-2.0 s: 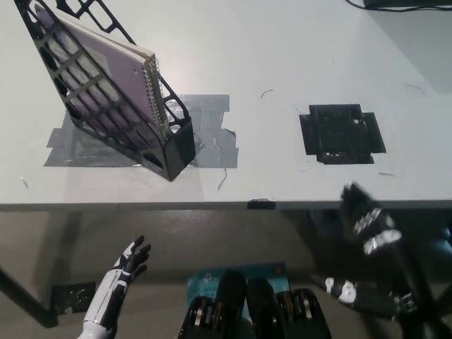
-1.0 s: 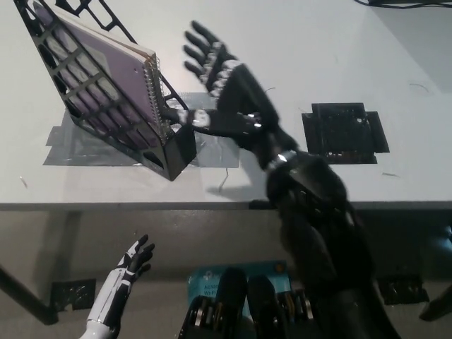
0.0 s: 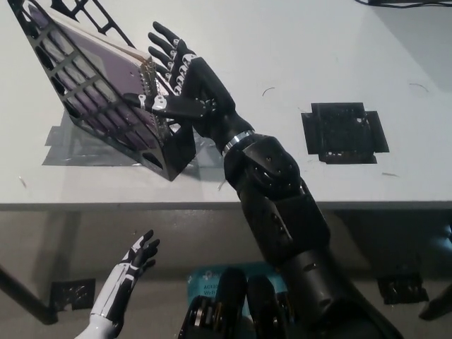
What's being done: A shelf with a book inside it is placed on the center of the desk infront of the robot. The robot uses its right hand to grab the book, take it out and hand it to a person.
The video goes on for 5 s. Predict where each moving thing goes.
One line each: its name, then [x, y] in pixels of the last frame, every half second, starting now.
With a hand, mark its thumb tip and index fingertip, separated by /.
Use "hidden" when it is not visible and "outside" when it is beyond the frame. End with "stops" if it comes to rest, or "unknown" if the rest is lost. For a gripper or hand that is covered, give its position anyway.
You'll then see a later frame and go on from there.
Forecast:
purple spiral notebook: [107, 84] [109, 83] [109, 83] [109, 83] [109, 83] [109, 83] [109, 83] [102, 86] [103, 83] [109, 77] [119, 55]
left robot hand: [143, 236]/[152, 231] [143, 233]/[153, 228] [143, 232]/[153, 227] [144, 229]/[154, 224] [146, 226]/[156, 220] [147, 222]/[157, 217] [148, 221]/[158, 215] [150, 216]/[160, 211] [153, 211]/[163, 206] [156, 211]/[166, 206] [157, 211]/[167, 206]
right robot hand: [124, 97]/[154, 23] [115, 88]/[148, 0] [120, 83]/[157, 0] [119, 116]/[150, 35] [115, 125]/[144, 48] [105, 130]/[136, 60] [110, 126]/[139, 62] [112, 118]/[144, 67] [116, 110]/[150, 64] [123, 93]/[162, 61] [136, 47]/[180, 33]

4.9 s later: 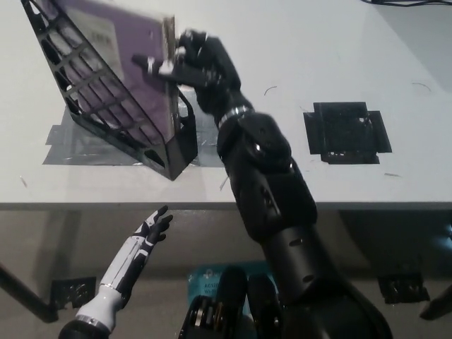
purple spiral notebook: [117, 61] [134, 39] [159, 44] [150, 51] [149, 51] [147, 52] [148, 51] [149, 51] [144, 51] [126, 55] [138, 37]
left robot hand: [157, 211]/[167, 206] [158, 211]/[169, 207] [158, 213]/[169, 208] [158, 216]/[168, 211] [158, 217]/[168, 213] [158, 221]/[168, 216] [159, 223]/[169, 219] [162, 223]/[173, 219] [165, 222]/[176, 218] [167, 217]/[177, 213] [168, 217]/[178, 213]
right robot hand: [132, 59]/[175, 44] [154, 8]/[197, 0] [192, 0]/[225, 0] [260, 0]/[291, 0] [279, 4]/[312, 0] [226, 27]/[266, 0] [170, 42]/[208, 0] [152, 52]/[187, 0] [155, 61]/[190, 4] [137, 74]/[169, 19] [142, 30]/[186, 3]

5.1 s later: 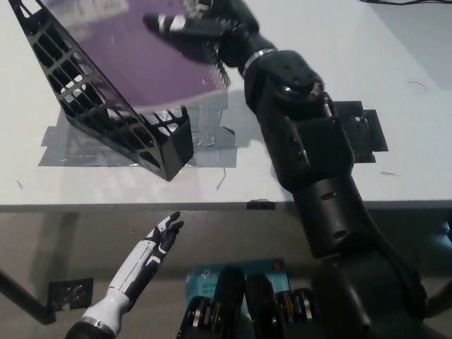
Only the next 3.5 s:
purple spiral notebook: [140, 33] [169, 0] [241, 0] [280, 38] [293, 35] [295, 6] hidden hidden
left robot hand: [169, 217]/[179, 213] [170, 218]/[181, 215] [168, 225]/[179, 222] [166, 228]/[176, 224] [165, 224]/[176, 220] [165, 221]/[175, 217] [164, 224]/[175, 220] [163, 228]/[174, 225]
right robot hand: [143, 21]/[189, 0] [212, 0]/[244, 0] [284, 0]/[292, 0] [307, 29]/[308, 44] [312, 52]/[314, 63] [318, 52]/[336, 44] [349, 101]/[390, 52] [381, 167]/[429, 95]

